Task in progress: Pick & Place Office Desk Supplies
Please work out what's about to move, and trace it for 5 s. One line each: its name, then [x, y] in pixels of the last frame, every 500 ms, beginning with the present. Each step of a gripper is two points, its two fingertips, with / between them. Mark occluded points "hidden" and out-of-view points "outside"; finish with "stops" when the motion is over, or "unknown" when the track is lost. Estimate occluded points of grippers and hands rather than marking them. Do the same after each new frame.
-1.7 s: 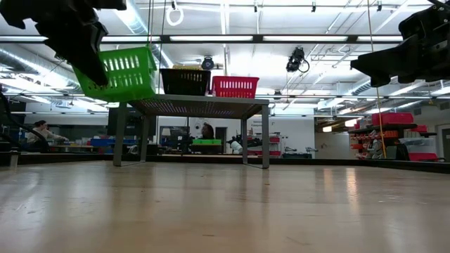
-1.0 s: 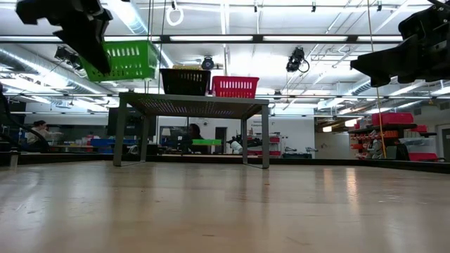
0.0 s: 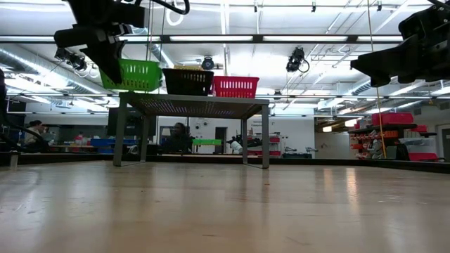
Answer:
green plastic basket: [130, 75] [132, 74] [133, 74] [136, 76] [137, 78] stops
left gripper: [120, 84]/[119, 80] [120, 82]/[120, 79] [121, 80]/[121, 77] [127, 78]/[127, 75] [135, 79]/[134, 75] [141, 79]/[141, 74] [143, 77]/[145, 70] [144, 74]/[148, 65] [146, 72]/[150, 63] outside outside

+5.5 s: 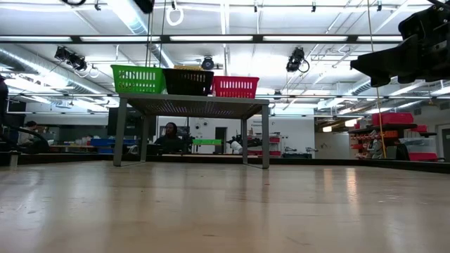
left gripper: [148, 13]/[143, 0] [153, 31]/[144, 14] [149, 55]/[136, 37] [141, 72]/[129, 57] stops

